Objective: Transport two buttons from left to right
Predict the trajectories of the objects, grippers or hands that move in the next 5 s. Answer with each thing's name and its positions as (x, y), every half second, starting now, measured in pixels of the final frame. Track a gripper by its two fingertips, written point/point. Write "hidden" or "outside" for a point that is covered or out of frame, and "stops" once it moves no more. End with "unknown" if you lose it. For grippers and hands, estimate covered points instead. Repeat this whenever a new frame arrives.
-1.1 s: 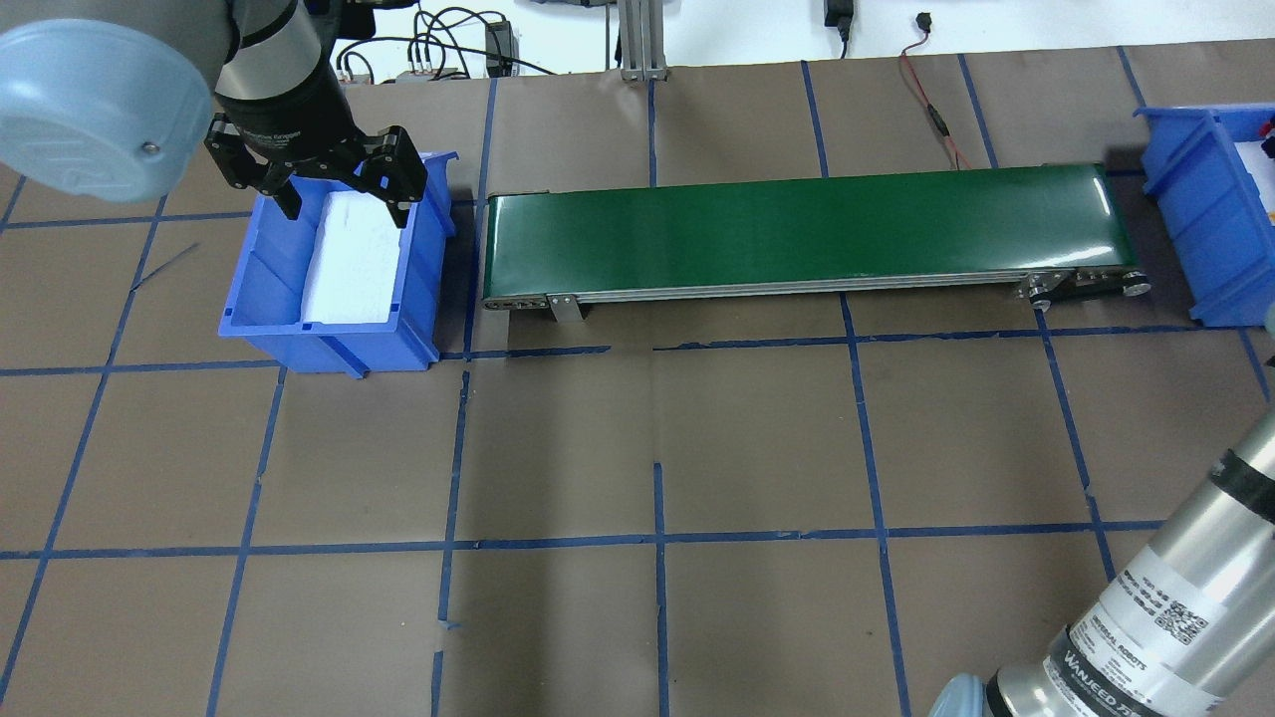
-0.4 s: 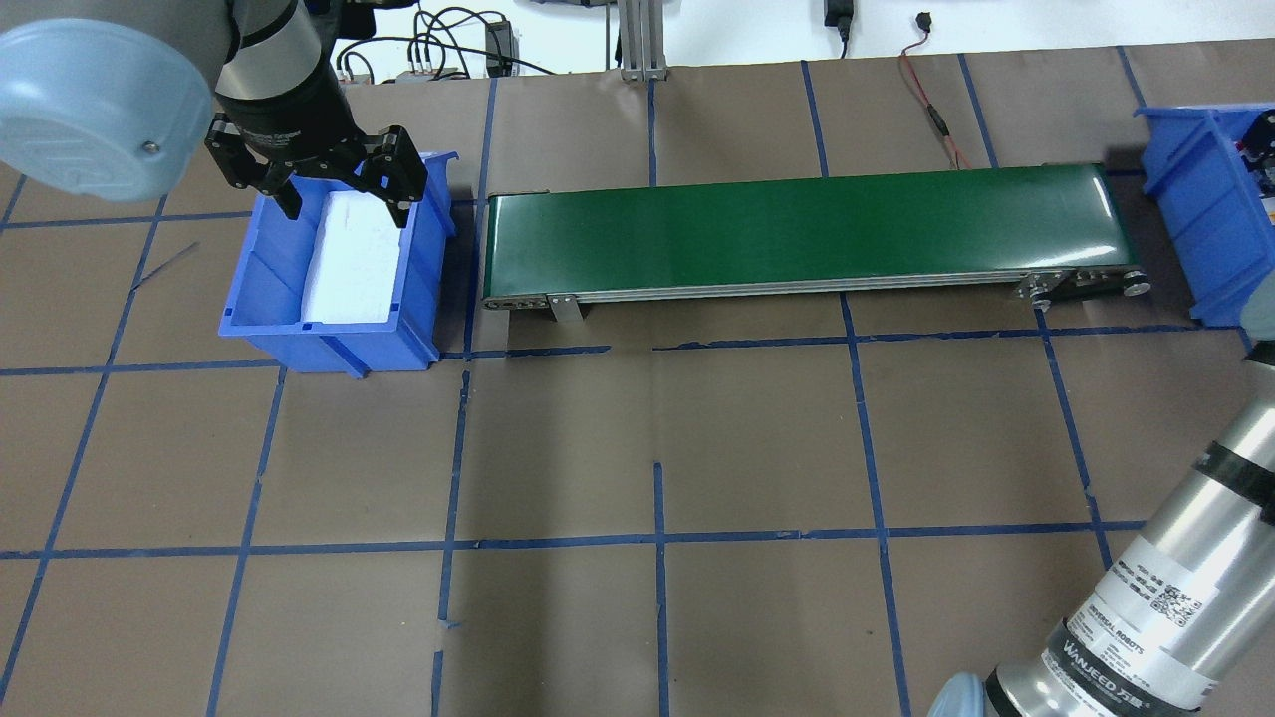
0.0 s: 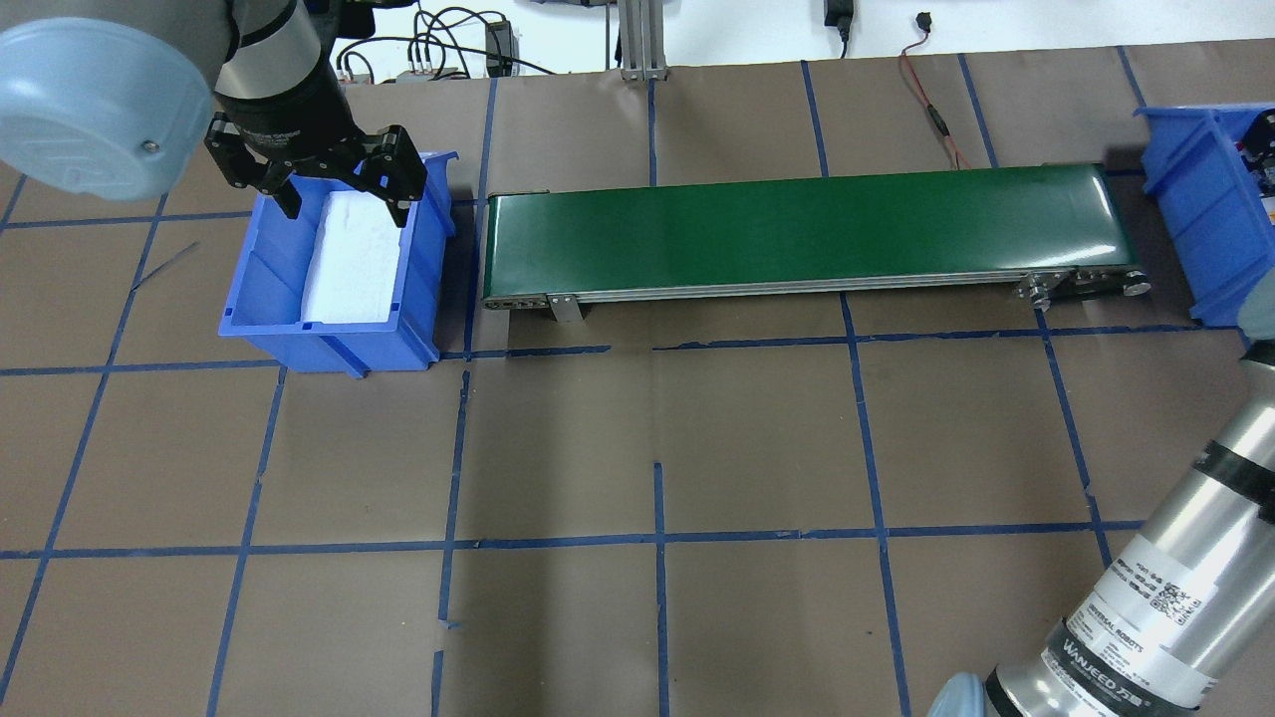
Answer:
robot's left gripper: (302, 211)/(400, 219) (301, 211)/(400, 218) (303, 212)/(401, 219) (302, 212)/(401, 219) (302, 211)/(400, 219) (302, 212)/(400, 219) (303, 212)/(401, 220) (302, 212)/(401, 220) (303, 212)/(401, 220) (304, 214)/(402, 222) (302, 239)/(403, 248)
robot's right gripper: (1255, 167)/outside (1256, 167)/outside (1254, 167)/outside (1252, 163)/outside outside outside (1135, 2)/outside (1012, 40)/(1110, 33) (1002, 196)/(1110, 185) (986, 241)/(1108, 226) (919, 217)/(1040, 207)

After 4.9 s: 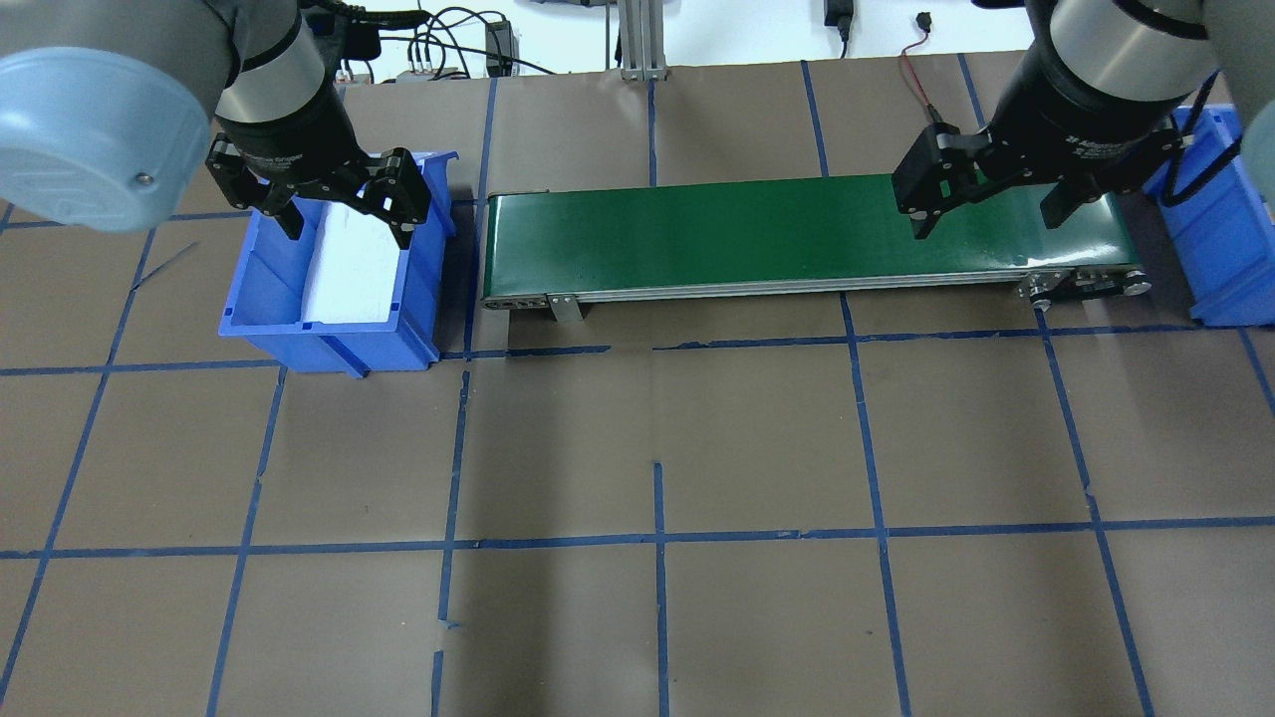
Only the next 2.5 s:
robot's left gripper: (305, 231)/(404, 240) (289, 250)/(392, 259) (260, 244)/(363, 252) (256, 241)/(358, 247) (264, 240)/(364, 247) (271, 235)/(370, 243)
robot's right gripper: (923, 228)/(1044, 219) (925, 182)/(1044, 165) (918, 149)/(1032, 131) (912, 171)/(1024, 153) (910, 193)/(1022, 178) (900, 199)/(1011, 186)

